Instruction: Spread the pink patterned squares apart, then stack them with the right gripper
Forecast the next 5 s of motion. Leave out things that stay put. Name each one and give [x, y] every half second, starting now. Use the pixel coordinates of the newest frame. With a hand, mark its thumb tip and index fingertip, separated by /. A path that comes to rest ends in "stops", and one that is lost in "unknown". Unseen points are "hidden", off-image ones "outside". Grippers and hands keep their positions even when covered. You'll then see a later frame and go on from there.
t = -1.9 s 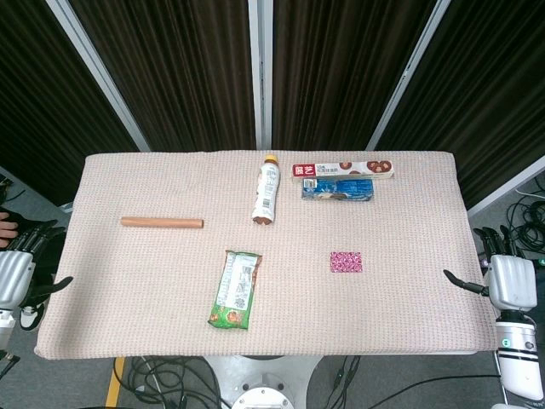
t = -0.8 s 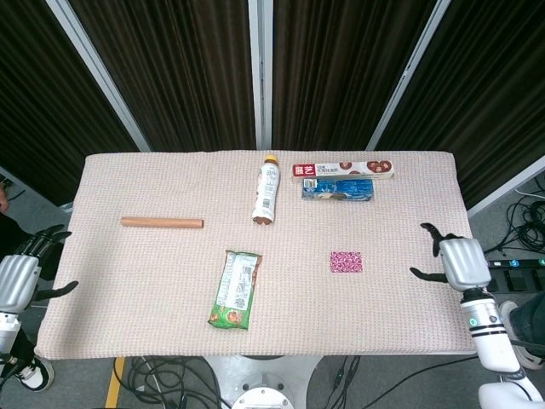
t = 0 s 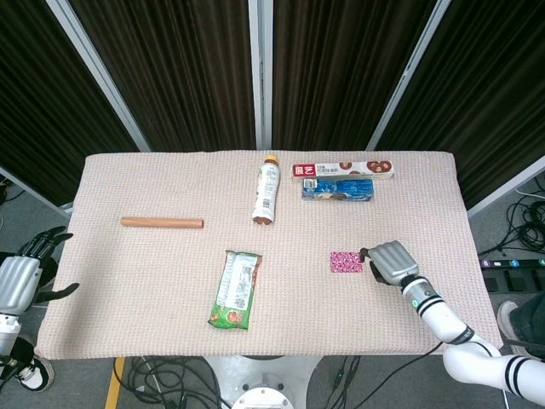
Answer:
pink patterned square: [346, 262] [346, 262] [346, 262] [346, 262] [348, 262] [353, 262] [353, 262] [354, 262] [358, 262] [365, 262] [378, 262]
left robot hand: [79, 285]/[73, 234] [75, 284]/[69, 233] [73, 282]/[66, 233] [70, 280]/[62, 231] [69, 279]/[60, 230] [70, 279]/[60, 229] [67, 278]/[57, 228] stops
right robot hand: [371, 263]/[362, 260] [359, 264]/[350, 256] [355, 265]/[345, 257] [351, 267]/[342, 259] [358, 268]/[349, 260] [369, 268]/[361, 259] [364, 265]/[356, 256] [352, 268]/[343, 260] [355, 267]/[347, 259] [362, 267]/[355, 260] [373, 268]/[367, 260]

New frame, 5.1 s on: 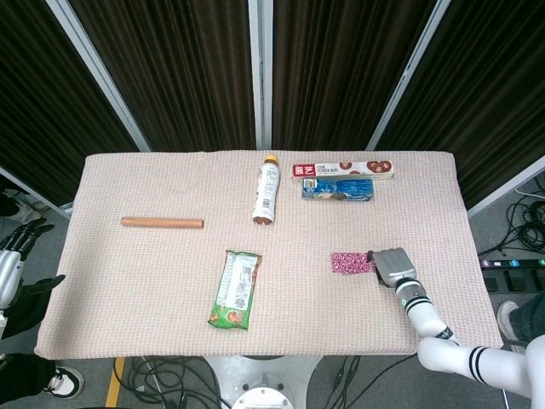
pink patterned square: [354, 263] [354, 263] [354, 263] [354, 263] [355, 264] [356, 267] [356, 271] [356, 277] [358, 283] [360, 287] [361, 290]
right robot hand: [376, 268]/[370, 260] [376, 268]/[369, 259] [364, 268]/[355, 259] [359, 266]/[350, 253] [360, 266]/[352, 253] [362, 269]/[354, 256] [363, 274]/[354, 261] [362, 278]/[354, 266] [364, 283]/[356, 271] stops

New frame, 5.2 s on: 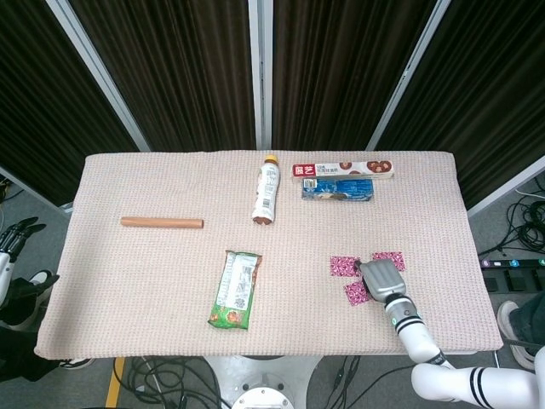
pink patterned square: [346, 266] [346, 266] [346, 266] [346, 266] [346, 266] [346, 266] [346, 266] [346, 266] [348, 266] [366, 260] [383, 259]
left robot hand: [59, 276]/[46, 225] [55, 276]/[42, 225] [53, 275]/[39, 224] [53, 275]/[39, 223] [52, 275]/[38, 223] [51, 274]/[36, 223] [50, 274]/[35, 223] [49, 273]/[34, 223] [50, 273]/[34, 223] [53, 274]/[39, 223] [57, 275]/[43, 224]
right robot hand: [364, 281]/[357, 268] [356, 271]/[350, 249] [353, 275]/[349, 254] [351, 278]/[350, 254] [346, 279]/[350, 254] [342, 278]/[349, 254] [343, 278]/[349, 255] [345, 278]/[348, 256] [350, 278]/[348, 255] [368, 272]/[367, 248] [387, 271]/[387, 248]

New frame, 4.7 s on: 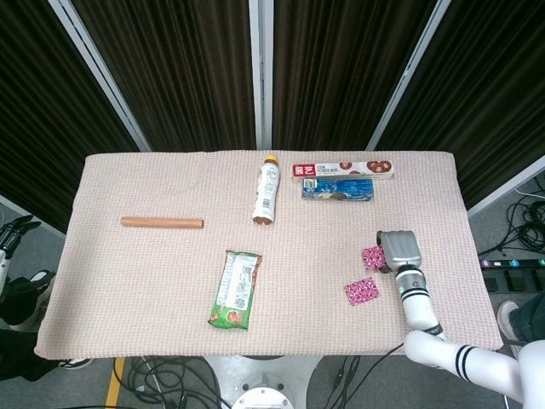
pink patterned square: [378, 256] [387, 260] stops
right robot hand: [380, 269]/[379, 245] [393, 271]/[392, 249] [393, 274]/[393, 251] [392, 275]/[392, 251] [391, 274]/[391, 251] [389, 273]/[388, 249] [378, 279]/[376, 254] [375, 295]/[369, 268] [370, 302]/[362, 276] [366, 304]/[357, 278] [368, 301]/[357, 278]

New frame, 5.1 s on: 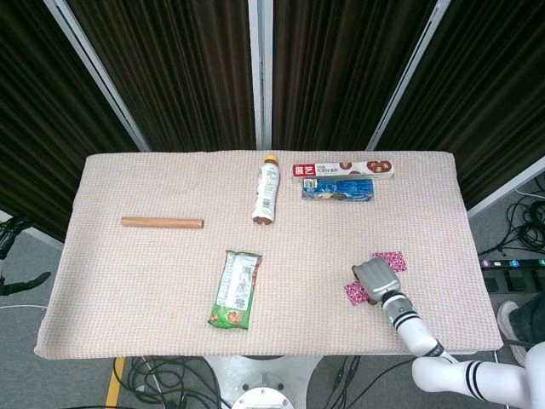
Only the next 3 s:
pink patterned square: [361, 291] [364, 283] [383, 266] [388, 260] stops
right robot hand: [369, 301]/[357, 278] [371, 294]/[361, 271] [388, 278]/[384, 254] [394, 272]/[391, 248] stops

